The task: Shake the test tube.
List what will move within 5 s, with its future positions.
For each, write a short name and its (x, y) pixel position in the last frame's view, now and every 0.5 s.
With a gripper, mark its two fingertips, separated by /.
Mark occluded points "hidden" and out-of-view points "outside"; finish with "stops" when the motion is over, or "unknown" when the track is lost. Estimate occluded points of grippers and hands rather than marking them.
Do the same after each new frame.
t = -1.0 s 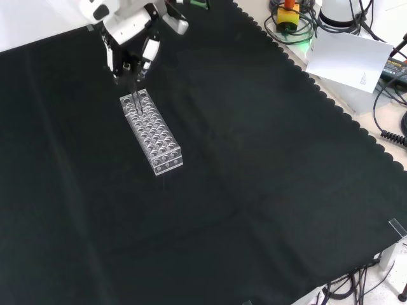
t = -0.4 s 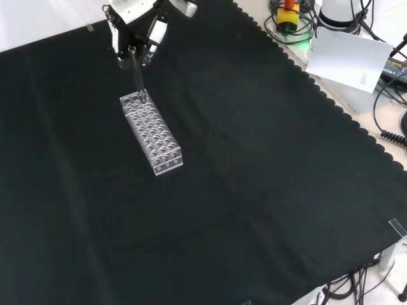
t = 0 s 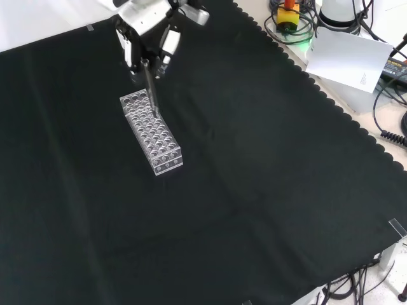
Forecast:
clear glass test tube: (151, 90) (165, 107) (145, 85) (124, 50) (113, 34) (120, 55) (131, 84) (133, 91) (122, 78) (106, 55) (101, 46)
black and white robot gripper: (140, 79)/(152, 76) (154, 95)/(166, 92) (134, 74)/(146, 71) (114, 39)/(126, 36) (104, 23)/(116, 20) (110, 43)/(122, 40) (121, 73)/(133, 70) (123, 81)/(135, 78) (112, 68)/(124, 65) (97, 44)/(108, 42) (92, 35)/(103, 32)

